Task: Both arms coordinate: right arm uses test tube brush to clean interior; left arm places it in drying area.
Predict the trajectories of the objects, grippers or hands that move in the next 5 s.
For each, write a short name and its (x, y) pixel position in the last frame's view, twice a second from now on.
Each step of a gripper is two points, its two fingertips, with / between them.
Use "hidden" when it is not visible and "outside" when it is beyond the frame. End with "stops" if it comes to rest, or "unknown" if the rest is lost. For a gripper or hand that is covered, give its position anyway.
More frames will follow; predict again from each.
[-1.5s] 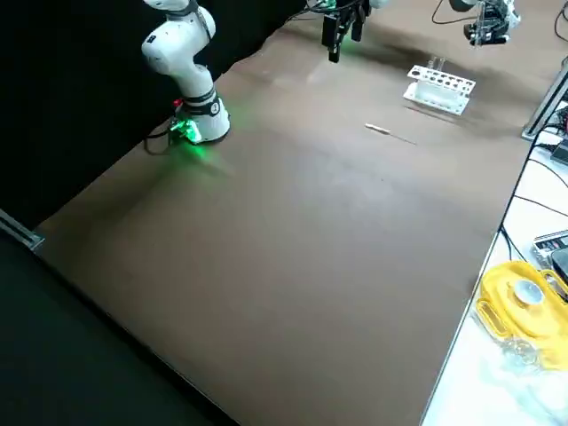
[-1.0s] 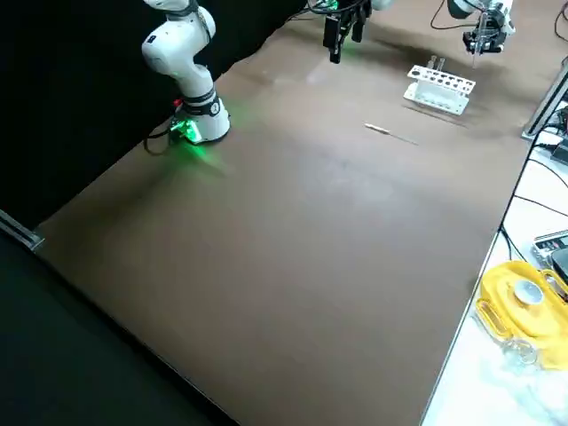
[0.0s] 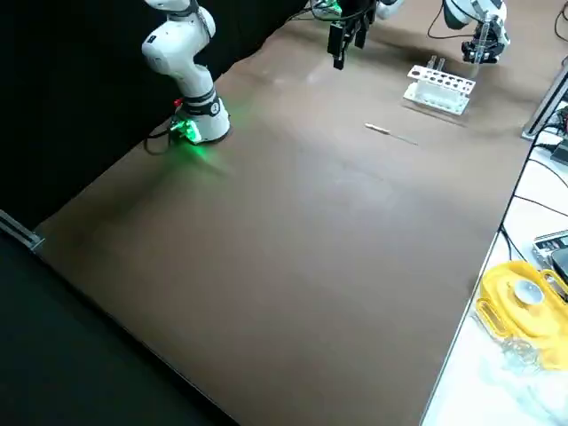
clear glass test tube: (480, 51) (479, 54) (478, 57) (477, 60) (475, 62) (474, 64) (473, 65) (474, 64) (477, 60) (481, 57) (481, 56)
right gripper: (476, 52)/(485, 54) (475, 55)/(483, 57) (473, 58)/(482, 60) (472, 60)/(481, 62) (471, 62)/(480, 64) (470, 64)/(478, 66) (470, 65)/(477, 67) (471, 64)/(478, 66) (473, 61)/(481, 63) (476, 59)/(484, 60) (477, 58)/(485, 60)

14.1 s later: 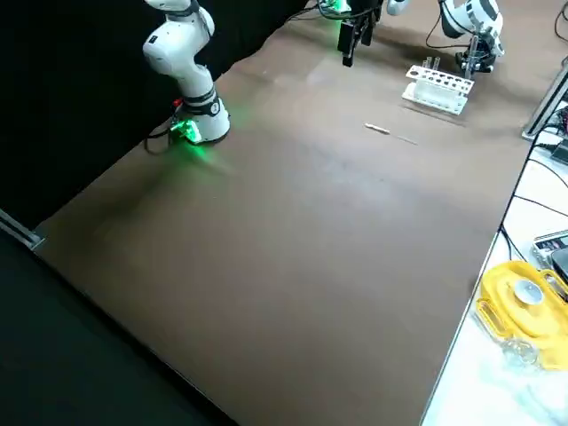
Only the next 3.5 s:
clear glass test tube: (470, 63) (471, 69) (471, 75) stops
left gripper: (347, 66)/(366, 44) (347, 66)/(366, 45) (347, 66)/(366, 46) (347, 67)/(366, 46) (348, 67)/(366, 45) (339, 66)/(360, 44) (332, 65)/(354, 43) (331, 66)/(353, 43)
right gripper: (466, 64)/(475, 66) (461, 68)/(476, 71) (456, 71)/(477, 76) (466, 53)/(491, 54) (478, 30)/(506, 28) outside outside outside

